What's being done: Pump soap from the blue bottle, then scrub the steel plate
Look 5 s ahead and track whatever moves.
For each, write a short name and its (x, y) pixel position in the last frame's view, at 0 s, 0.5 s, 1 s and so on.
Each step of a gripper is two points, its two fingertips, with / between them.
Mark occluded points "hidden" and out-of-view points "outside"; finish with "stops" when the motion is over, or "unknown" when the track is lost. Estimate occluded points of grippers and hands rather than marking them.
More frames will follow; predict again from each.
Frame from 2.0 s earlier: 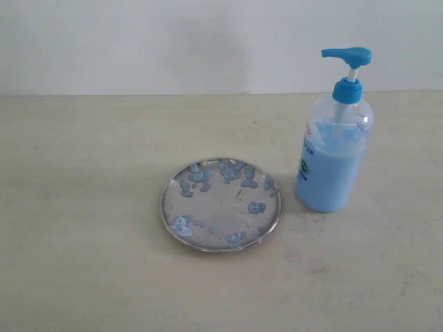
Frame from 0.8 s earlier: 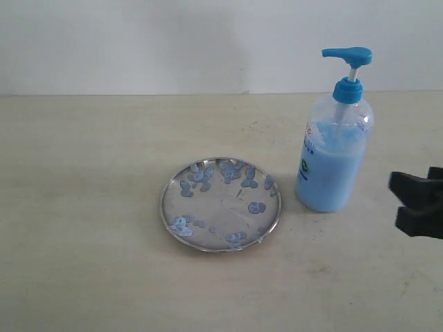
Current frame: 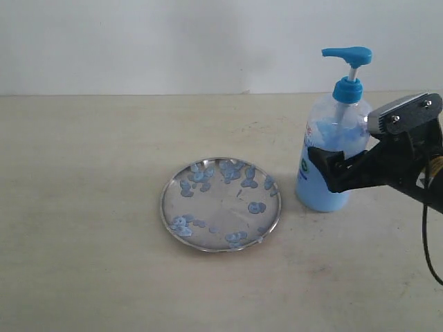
blue soap pump bottle: (336, 142) (335, 127) (328, 128) (311, 134) (312, 133) (312, 134) (316, 132) (329, 126) stops
robot's left gripper: outside outside outside outside outside outside outside (27, 115)/(30, 115) (28, 111)/(32, 111) (28, 111)/(32, 111) (33, 118)/(37, 119)
robot's right gripper: (312, 149)/(366, 125) (299, 142)/(341, 124) (294, 145)/(327, 126) (282, 155)/(309, 126) (285, 160)/(311, 131) (286, 166)/(312, 136) (291, 177)/(314, 144) (304, 178)/(346, 149) (298, 155)/(345, 139) (294, 119)/(342, 106) (298, 119)/(333, 106)

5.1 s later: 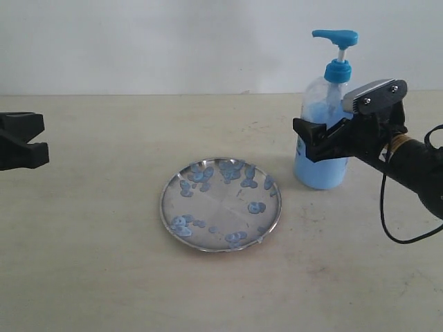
blue soap pump bottle: (330, 122) (318, 126) (309, 129) (307, 131) (307, 131) (306, 132) (306, 132) (308, 131) (305, 131) (310, 128) (311, 128)
robot's left gripper: (36, 118)/(39, 119) (111, 92)/(113, 93) (173, 6)/(174, 7) (300, 1)/(302, 3) (320, 23)/(322, 25) (321, 25)/(323, 27) (315, 49)/(317, 51) (321, 72)/(323, 73) (344, 13)/(345, 15) (209, 11)/(211, 12) outside
robot's right gripper: (297, 121)/(333, 106) (286, 132)/(317, 107) (277, 139)/(306, 112) (275, 145)/(303, 117) (275, 146)/(303, 119) (275, 149)/(301, 120) (275, 151)/(301, 122) (277, 151)/(303, 123) (277, 150)/(304, 122) (279, 149)/(319, 117) (288, 91)/(336, 54)

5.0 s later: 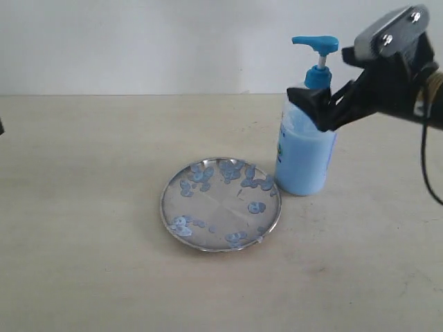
robot's left gripper: outside outside outside outside outside outside outside outside outside (102, 230)/(104, 231) (214, 128)/(216, 127)
robot's right gripper: (288, 91)/(336, 54) outside outside (381, 277)/(382, 277) outside outside outside stops

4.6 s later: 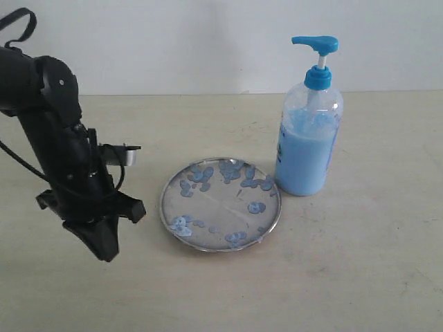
robot's left gripper: (109, 254)/(111, 254) (225, 119)/(227, 118) (212, 137)/(214, 137) (216, 177)/(218, 177) (231, 198)/(232, 198) (229, 163)/(231, 164) (222, 184)/(223, 185) (99, 47)/(101, 47) outside outside outside

